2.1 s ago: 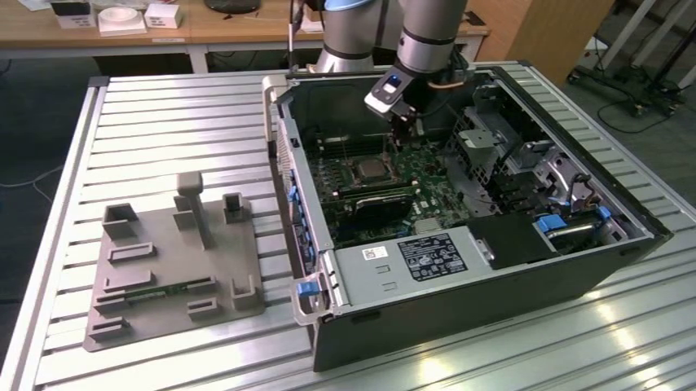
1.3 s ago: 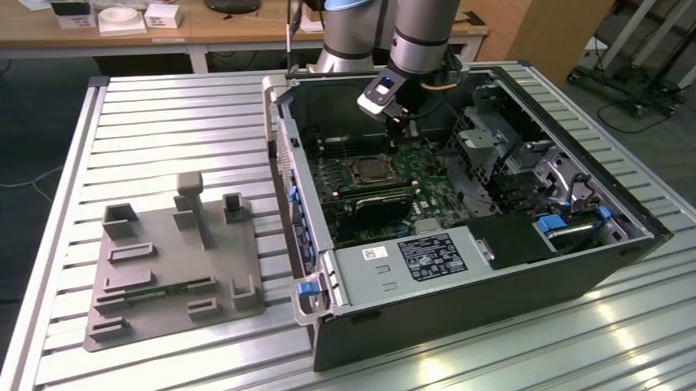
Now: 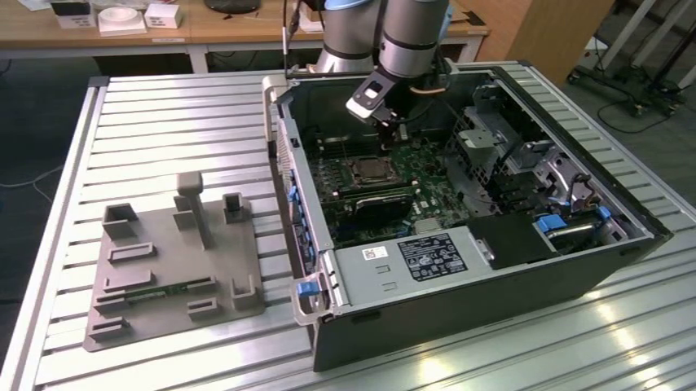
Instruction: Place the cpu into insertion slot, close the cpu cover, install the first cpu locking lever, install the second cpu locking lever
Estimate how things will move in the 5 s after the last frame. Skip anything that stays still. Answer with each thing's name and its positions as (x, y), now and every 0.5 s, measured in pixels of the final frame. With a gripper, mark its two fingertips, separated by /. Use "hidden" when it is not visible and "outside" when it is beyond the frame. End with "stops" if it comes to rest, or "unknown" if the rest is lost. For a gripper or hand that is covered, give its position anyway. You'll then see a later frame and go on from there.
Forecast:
metal cpu locking lever: (385, 148) (385, 148) (384, 148) (383, 148) (380, 149) (377, 151) (374, 153) stops
gripper: (383, 158)/(383, 158) (383, 158)/(383, 158) (382, 158)/(382, 158) (380, 160)/(380, 160) (374, 162)/(374, 162) (370, 164)/(370, 163) (367, 165)/(367, 165) (362, 167)/(362, 167) stops

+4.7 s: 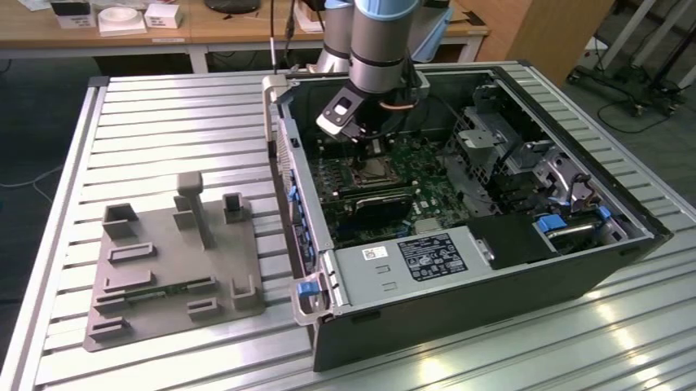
gripper: (361, 169)/(361, 169) (362, 167)/(362, 167) (366, 167)/(366, 167) (370, 166)/(370, 166) (372, 166)/(372, 166) (372, 165)/(372, 165) (372, 165)/(372, 165) (372, 165)/(372, 165) (373, 164)/(373, 164) (374, 159)/(374, 159) (374, 157)/(374, 157)

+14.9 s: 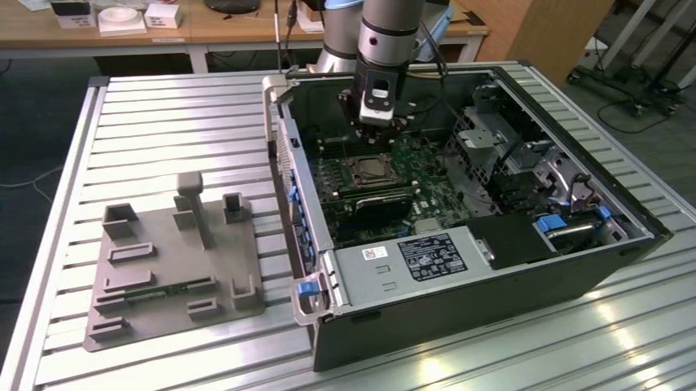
gripper: (366, 152)/(366, 152) (360, 153)/(360, 153) (355, 154)/(354, 154) (349, 155)/(349, 155) (349, 156)/(348, 155) (348, 156)/(348, 156) (342, 157)/(341, 157) stops

